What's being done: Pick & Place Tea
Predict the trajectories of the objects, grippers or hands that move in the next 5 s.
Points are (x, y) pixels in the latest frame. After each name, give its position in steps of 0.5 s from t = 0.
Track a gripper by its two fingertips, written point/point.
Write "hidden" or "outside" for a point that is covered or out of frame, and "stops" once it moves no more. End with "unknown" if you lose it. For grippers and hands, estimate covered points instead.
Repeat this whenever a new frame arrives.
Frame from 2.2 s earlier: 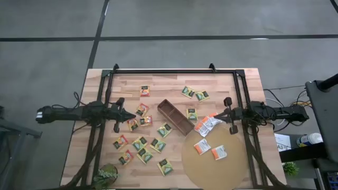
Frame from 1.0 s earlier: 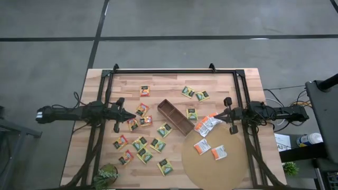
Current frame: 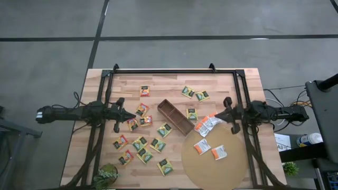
robot's right gripper: (215, 116)/(215, 116) (223, 105)/(223, 105) (222, 100)/(222, 100) (201, 104)/(201, 104) (189, 112)/(189, 112) (186, 103)/(186, 103) (192, 93)/(192, 93) (205, 101)/(205, 101) (212, 111)/(212, 111) (215, 116)/(215, 115) (214, 119)/(215, 112)

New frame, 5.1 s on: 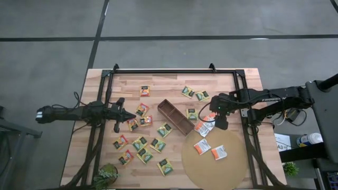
robot's right gripper: (214, 119)/(214, 112) (213, 121)/(213, 114) (209, 121)/(210, 115) (209, 123)/(210, 116) (209, 124)/(209, 118) (215, 127)/(215, 120) (221, 139)/(221, 131) (223, 145)/(228, 141) (219, 150)/(225, 146) stops

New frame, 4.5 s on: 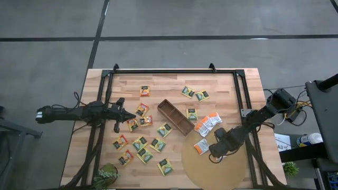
white and orange tea packet: (219, 153) (219, 153) hidden hidden hidden hidden (194, 120) (192, 120) stops
robot's right gripper: (220, 150)/(226, 146) (220, 149)/(224, 147) (221, 148)/(221, 148) (219, 146)/(219, 146) (213, 132)/(213, 132) (201, 119)/(201, 119) (192, 117)/(192, 117) (190, 114)/(190, 114) (187, 114)/(187, 114) (188, 116)/(188, 116) (189, 117)/(189, 117)

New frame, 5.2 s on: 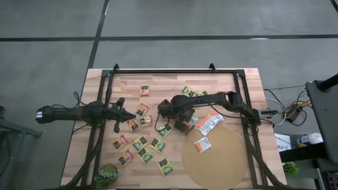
robot's right gripper: (189, 117)/(189, 117) (188, 119)/(190, 116) (188, 120)/(190, 116) (192, 124)/(195, 120) (204, 125)/(208, 121) (213, 123)/(217, 121) (216, 122)/(221, 122) (216, 120)/(221, 123) (215, 118)/(219, 121) (215, 119)/(219, 122) (216, 120)/(218, 122)

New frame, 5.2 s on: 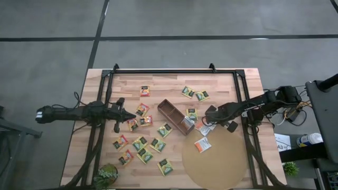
robot's right gripper: (218, 121)/(218, 121) (217, 116)/(217, 116) (205, 109)/(205, 109) (193, 109)/(194, 109) (190, 112)/(190, 112) (186, 116)/(186, 116) (191, 117)/(191, 117) (190, 118)/(191, 116) (189, 119)/(192, 114) (190, 119)/(192, 115) (203, 122)/(207, 119)

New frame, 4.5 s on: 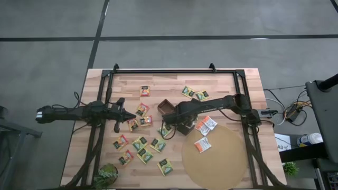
robot's right gripper: (190, 119)/(192, 115) (203, 122)/(207, 119) (206, 128)/(211, 128) (213, 127)/(217, 128) (212, 128)/(216, 130) (211, 128)/(214, 129) (212, 128)/(215, 129) (210, 126)/(213, 127) (210, 124)/(213, 126) stops

